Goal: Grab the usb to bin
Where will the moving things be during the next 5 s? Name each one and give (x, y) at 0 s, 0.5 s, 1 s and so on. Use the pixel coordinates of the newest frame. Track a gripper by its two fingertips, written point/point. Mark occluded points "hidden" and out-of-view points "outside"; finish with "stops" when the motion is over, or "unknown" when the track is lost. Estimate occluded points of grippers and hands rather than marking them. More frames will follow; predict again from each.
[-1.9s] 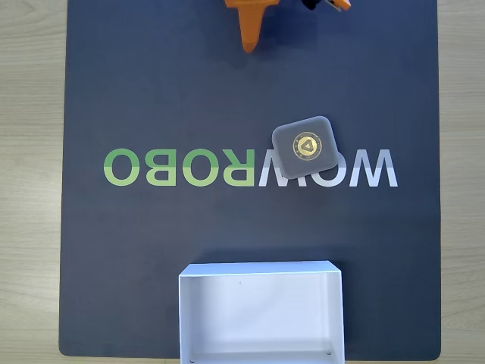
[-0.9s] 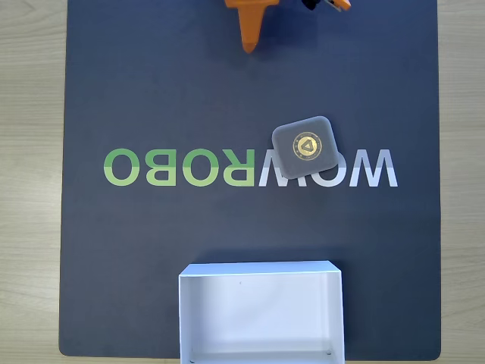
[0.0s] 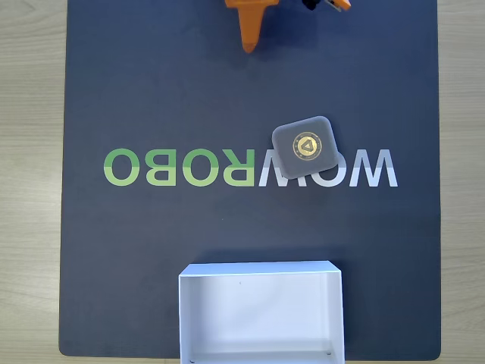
gripper: (248, 42)/(248, 43) (248, 42)/(248, 42) (248, 41)/(248, 41) (248, 41)/(248, 41) (252, 74)/(252, 75) (274, 124)/(274, 125) (311, 103)/(312, 105) (304, 86)/(347, 142) (297, 89)/(334, 140) (291, 90)/(324, 137) (286, 103)/(316, 148)

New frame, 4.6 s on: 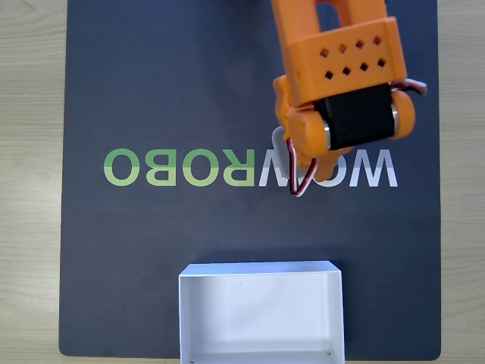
grey square USB case with gold emblem: (305, 147) (303, 144) (301, 141) (298, 136) (294, 129) (291, 121) hidden hidden hidden (312, 199) (317, 210)
gripper: (289, 90)/(321, 136) (287, 105)/(317, 148) (286, 108)/(307, 138) (291, 119)/(297, 127) (287, 96)/(312, 124) (275, 65)/(326, 108) (263, 87)/(304, 125) (266, 97)/(293, 122) (267, 135)/(296, 162) (279, 179)/(318, 212) (265, 182)/(328, 226)

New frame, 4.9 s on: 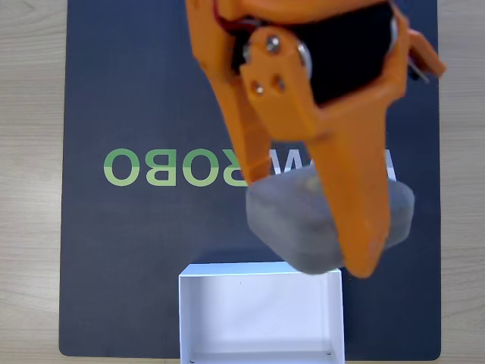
grey square USB case with gold emblem: (327, 218) (286, 208) (280, 299) (267, 315) (266, 314) hidden hidden hidden hidden hidden (250, 306)
gripper: (271, 193)/(331, 236) (239, 168)/(295, 209) (244, 277)/(284, 326) (248, 293)/(271, 340) (248, 290)/(269, 335) (248, 290)/(273, 342) (256, 300)/outside (239, 347)/outside (216, 194)/(219, 219) (239, 27)/(239, 32) (238, 49)/(239, 51)

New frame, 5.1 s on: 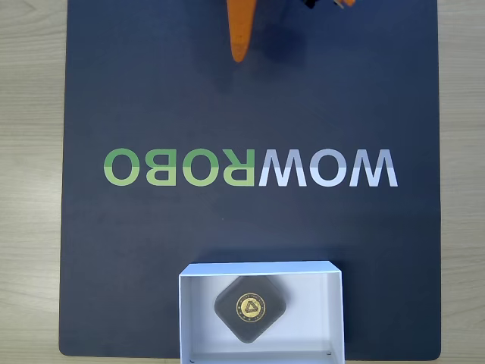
gripper: (239, 52)/(240, 55) (238, 42)/(240, 45) stops

